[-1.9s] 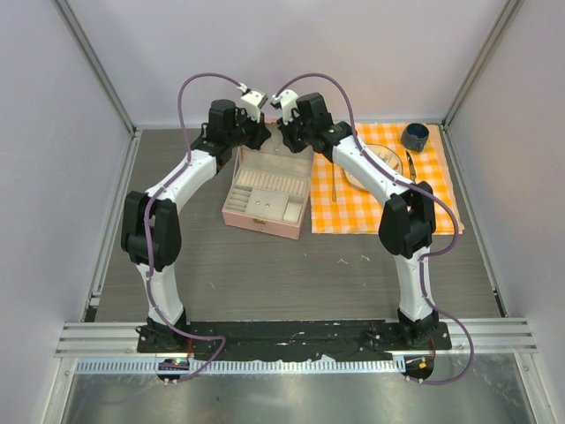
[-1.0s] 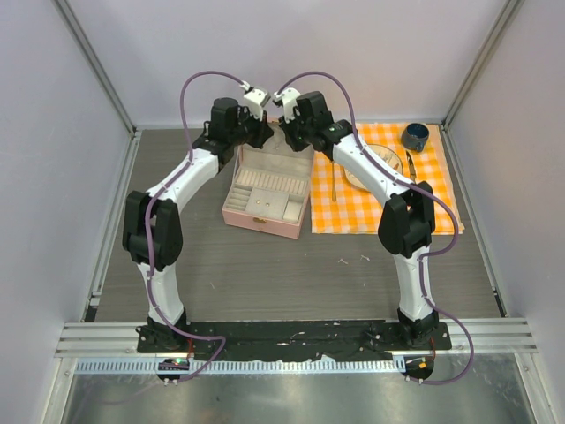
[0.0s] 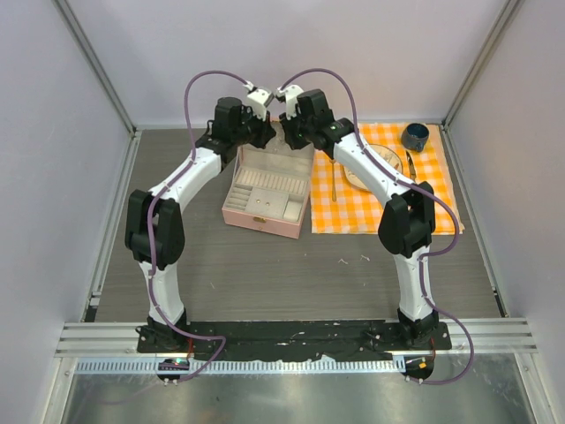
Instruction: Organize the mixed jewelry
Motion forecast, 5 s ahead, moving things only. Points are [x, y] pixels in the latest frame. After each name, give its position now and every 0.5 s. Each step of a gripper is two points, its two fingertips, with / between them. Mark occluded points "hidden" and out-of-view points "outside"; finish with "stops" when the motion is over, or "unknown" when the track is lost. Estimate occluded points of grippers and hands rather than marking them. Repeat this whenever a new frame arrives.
thin silver necklace: [278, 144] [277, 145] [275, 145] [275, 148] [275, 150] [275, 151] [275, 152] [276, 154] [276, 156] [275, 160] [275, 161]
robot's left gripper: [275, 132]/[276, 133] [274, 137]/[274, 138] [273, 133]/[274, 134] [275, 137]/[275, 137] [275, 137]/[276, 138] [275, 138]/[276, 139] [276, 140]/[276, 140] [278, 142]/[279, 142] [279, 143]/[279, 143] [278, 148]/[278, 149] [277, 149]/[277, 149]
robot's right gripper: [287, 140]/[291, 138] [282, 144]/[289, 140] [280, 146]/[289, 140] [277, 147]/[285, 142] [276, 148]/[282, 144] [276, 149]/[280, 145] [276, 148]/[280, 146] [277, 147]/[281, 144] [274, 149]/[279, 145] [273, 156]/[278, 151] [271, 156]/[277, 152]

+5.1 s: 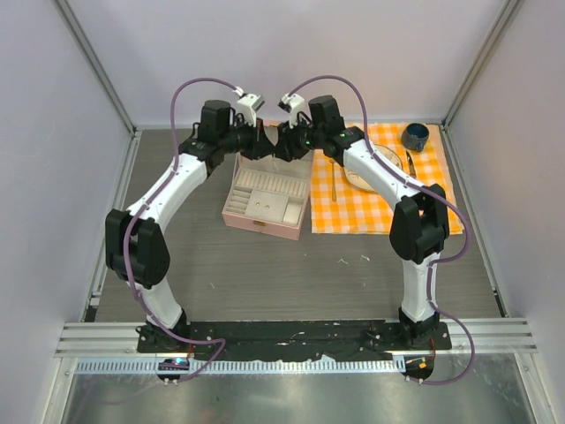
thin silver necklace: [275, 161] [273, 163] [272, 161] [271, 157] [272, 157] [274, 156] [274, 157] [272, 149] stops
robot's left gripper: [277, 149]/[277, 149] [275, 150]/[275, 150] [274, 150]/[274, 150] [273, 143]/[273, 143] [273, 145]/[273, 146] [273, 147]/[273, 147] [275, 149]/[275, 149] [270, 141]/[270, 141] [276, 136]/[276, 137] [275, 139]/[275, 139] [271, 137]/[271, 137]
robot's right gripper: [271, 156]/[277, 152] [270, 157]/[274, 153] [272, 158]/[276, 153] [271, 167]/[275, 162] [274, 165]/[278, 160] [276, 159]/[280, 154] [276, 155]/[280, 150] [287, 153]/[290, 149] [295, 155]/[299, 151] [299, 156]/[303, 153] [300, 157]/[304, 154]

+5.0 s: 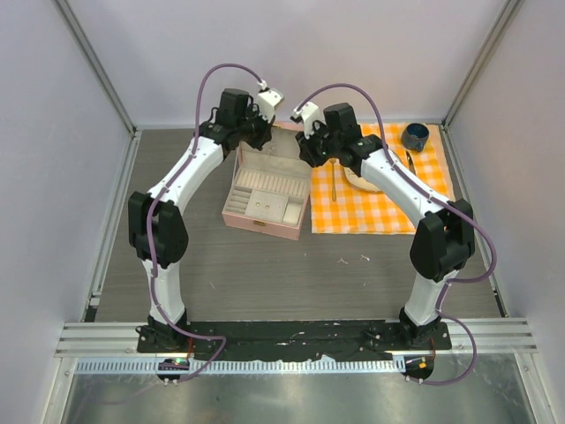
thin silver necklace: [273, 148] [279, 149] [284, 146] [283, 145] [279, 157] [279, 148] stops
robot's left gripper: [271, 137]/[271, 138] [273, 137]/[274, 137] [282, 130]/[283, 130] [283, 133]/[283, 134] [279, 146]/[280, 147] [278, 136]/[279, 137] stops

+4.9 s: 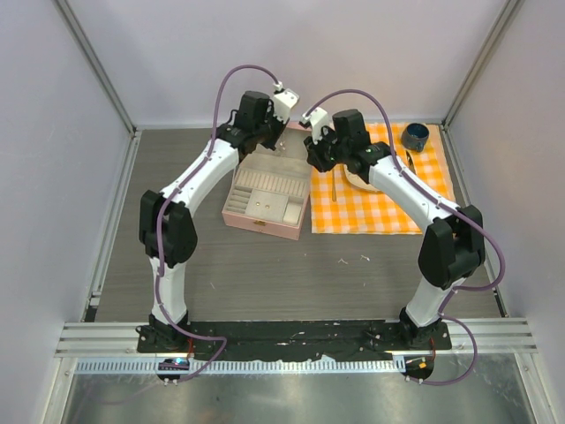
robot's left gripper: [278, 134]/[278, 135] [277, 133]/[278, 134] [275, 132]/[280, 136] [274, 135]/[280, 140] [269, 136]/[282, 146] [265, 125]/[287, 143] [260, 133]/[283, 151] [244, 148]/[268, 165] [241, 168]/[264, 184] [243, 188]/[264, 204] [242, 188]/[263, 205]
robot's right gripper: [308, 161]/[312, 158] [309, 163]/[312, 159] [309, 163]/[313, 160] [309, 163]/[313, 160] [308, 164]/[313, 160] [308, 164]/[313, 160] [310, 169]/[315, 165] [332, 174]/[340, 166] [354, 218]/[366, 205] [369, 256]/[376, 243] [366, 260]/[370, 251]

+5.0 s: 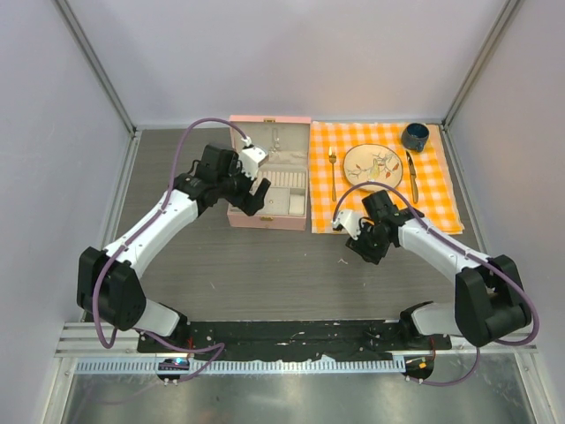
robot's left gripper: [242, 188]/[263, 205] [242, 189]/[262, 207] [241, 191]/[261, 209] [239, 192]/[260, 209] [230, 187]/[253, 203] [209, 176]/[236, 187] [197, 174]/[225, 181] [188, 174]/[217, 178] [182, 174]/[211, 176] [179, 174]/[208, 175] [178, 174]/[207, 175]
robot's right gripper: [366, 260]/[370, 251] [363, 261]/[367, 253] [363, 260]/[365, 255] [363, 259]/[364, 258] [357, 230]/[357, 230] [326, 198]/[326, 198] [299, 193]/[299, 193] [279, 187]/[279, 187] [278, 189]/[278, 189] [276, 189]/[276, 189] [272, 184]/[272, 184]

